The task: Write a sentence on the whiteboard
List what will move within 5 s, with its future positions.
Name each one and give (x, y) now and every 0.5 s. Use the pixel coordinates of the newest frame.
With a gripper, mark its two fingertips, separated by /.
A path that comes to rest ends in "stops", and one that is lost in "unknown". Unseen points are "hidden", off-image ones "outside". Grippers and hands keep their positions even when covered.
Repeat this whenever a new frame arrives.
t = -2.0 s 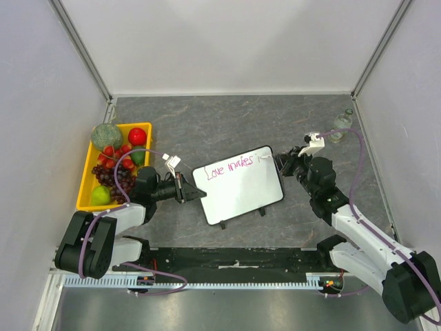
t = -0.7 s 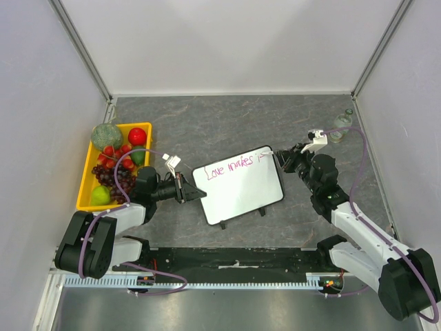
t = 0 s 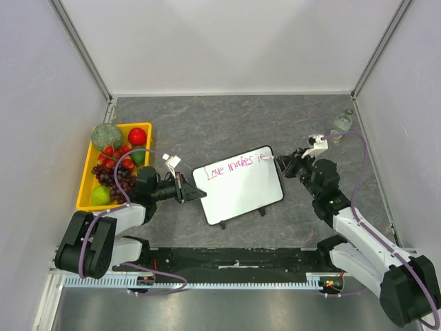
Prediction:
white marker pen: (278, 157) (280, 160) (282, 160) (274, 164) (251, 180) (236, 184) (230, 181) (232, 182) (233, 187) stops
robot's right gripper: (277, 155)/(278, 155) (279, 158)/(281, 158) (282, 157)/(284, 157) (275, 162)/(276, 161) (251, 179)/(252, 179) (229, 184)/(231, 183) (228, 180)/(229, 179) (228, 180)/(229, 179) (231, 186)/(232, 185) (231, 189)/(232, 188) (231, 184)/(232, 183)

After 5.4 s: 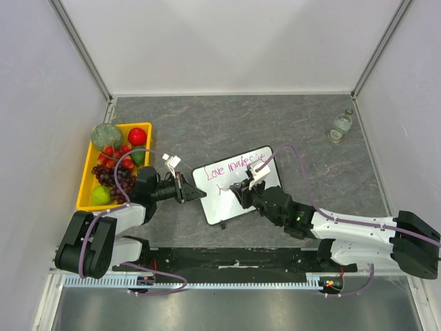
white marker pen: (235, 186) (234, 190) (237, 185) (239, 184) (238, 186) (241, 183) (239, 183) (239, 185) (241, 185) (242, 181) (242, 177)
robot's right gripper: (232, 185)/(234, 184) (231, 189)/(232, 188) (233, 183)/(235, 182) (236, 185)/(238, 184) (235, 185)/(237, 184) (240, 182)/(241, 181) (237, 182)/(238, 181) (237, 185)/(238, 185) (240, 186)/(241, 185) (243, 177)/(244, 176) (240, 177)/(242, 176)

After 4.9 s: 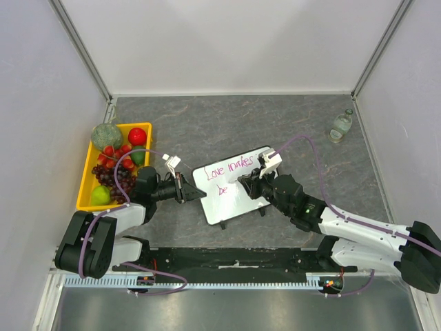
white marker pen: (243, 177) (242, 179) (243, 181) (247, 180) (246, 179) (245, 178) (245, 180) (245, 183) (247, 185) (248, 185) (249, 175)
robot's right gripper: (240, 177)/(242, 176) (240, 180)/(241, 179) (241, 180)/(242, 180) (245, 179)/(246, 178) (245, 177)/(246, 177) (243, 176)/(244, 175) (243, 178)/(244, 178) (244, 183)/(245, 182) (245, 184)/(246, 183) (246, 184)/(248, 184) (247, 173)/(248, 173)

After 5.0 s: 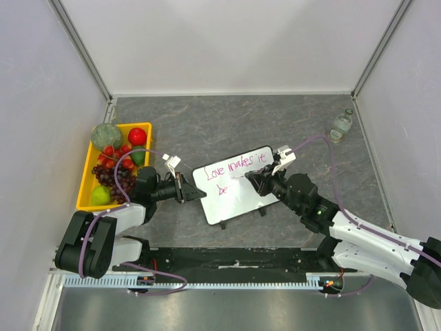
white marker pen: (249, 174) (251, 176) (251, 180) (250, 180) (251, 179) (253, 177) (253, 175) (250, 175) (251, 179) (252, 182) (253, 182)
robot's right gripper: (248, 172)/(249, 172) (250, 174)/(252, 173) (250, 180)/(251, 180) (248, 180)/(249, 179) (250, 178)/(252, 178) (253, 177)/(255, 177) (251, 173)/(253, 173) (249, 174)/(251, 174) (251, 178)/(252, 177) (251, 181)/(252, 181) (252, 182)/(253, 182)

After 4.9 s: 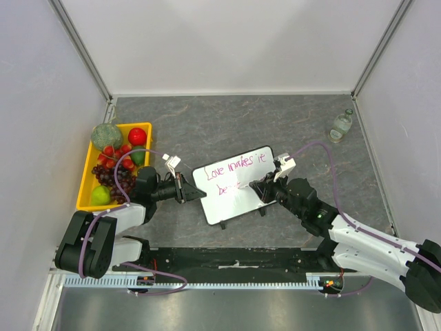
robot's right gripper: (252, 182)/(253, 181) (253, 178)/(254, 178) (253, 174)/(255, 173) (254, 177)/(256, 177) (254, 178)/(255, 177) (256, 176)/(257, 176) (256, 174)/(258, 174) (254, 175)/(256, 174) (255, 178)/(256, 178) stops

